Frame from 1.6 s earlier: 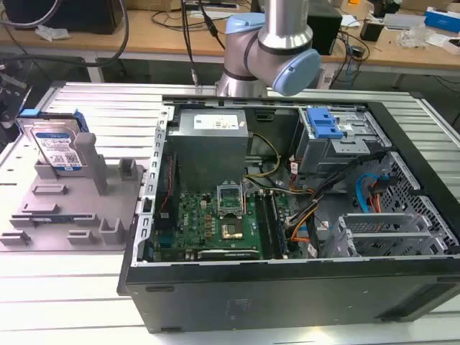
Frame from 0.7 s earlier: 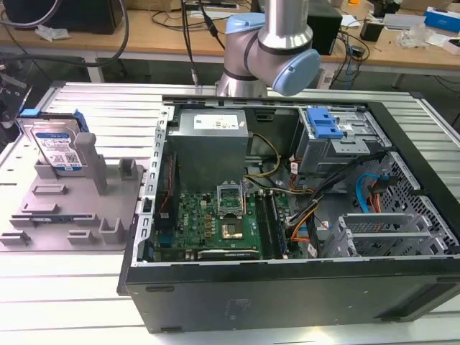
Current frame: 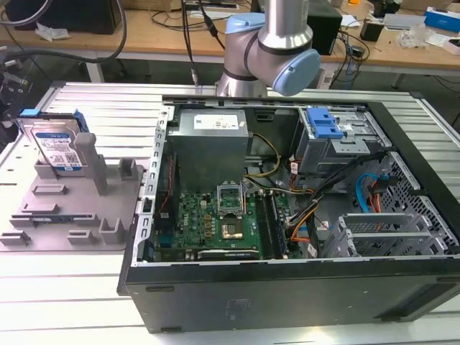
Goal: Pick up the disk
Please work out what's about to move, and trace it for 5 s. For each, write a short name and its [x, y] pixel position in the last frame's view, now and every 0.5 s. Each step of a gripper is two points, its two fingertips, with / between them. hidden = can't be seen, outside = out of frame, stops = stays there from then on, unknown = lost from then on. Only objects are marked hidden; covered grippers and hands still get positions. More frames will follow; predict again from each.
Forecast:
black two-finger gripper: [13, 141]/[8, 127] [14, 140]/[7, 128] [16, 139]/[5, 128] [19, 137]/[4, 129] [23, 135]/[2, 131] [25, 133]/[1, 134] [25, 133]/[0, 137] [24, 132]/[0, 140] [23, 131]/[0, 144] [23, 131]/[0, 147] [22, 130]/[2, 150]

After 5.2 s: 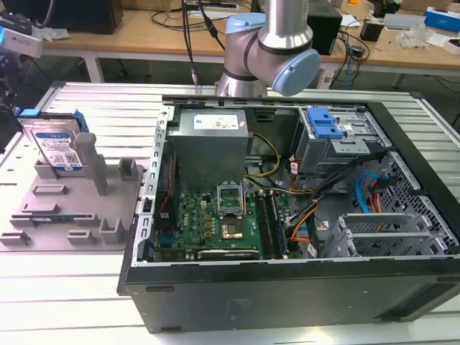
black two-finger gripper: [22, 130]/[2, 151] [25, 125]/[7, 145] [28, 120]/[12, 139] [31, 114]/[18, 131] [33, 104]/[21, 121] [33, 102]/[20, 119] [33, 102]/[20, 118] [34, 104]/[21, 121] [35, 107]/[23, 123] [36, 110]/[24, 125] [38, 112]/[25, 128]

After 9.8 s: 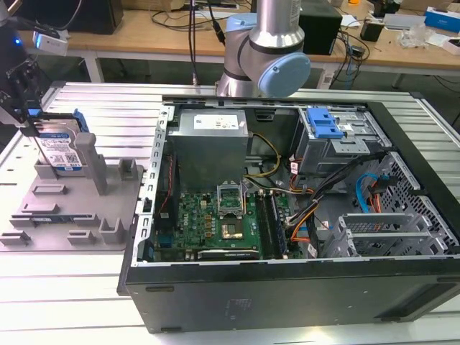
hard disk in blue caddy: [60, 144] [60, 144] [60, 144] [60, 144] [60, 144] [59, 143] [58, 140] [57, 138] [56, 135] [53, 128] [48, 120]
black two-finger gripper: [41, 120]/[31, 136] [41, 120]/[31, 136] [40, 121]/[31, 136] [39, 124]/[32, 135] [38, 126]/[34, 135] [36, 124]/[33, 133] [35, 122]/[31, 130] [34, 119]/[29, 127] [32, 116]/[28, 125] [28, 108]/[24, 117] [22, 97]/[17, 105]

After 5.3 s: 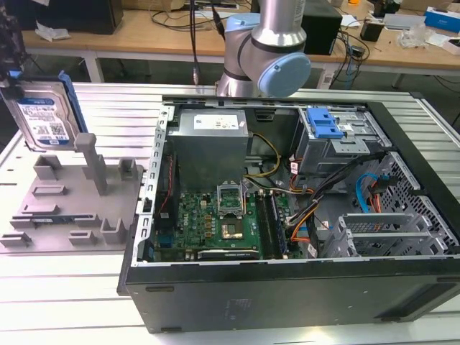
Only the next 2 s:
hard disk in blue caddy: [45, 114] [40, 103] [35, 91] [31, 79] [27, 70]
black two-finger gripper: [18, 90]/[14, 98] [12, 77]/[8, 86] [7, 63]/[2, 72] outside outside

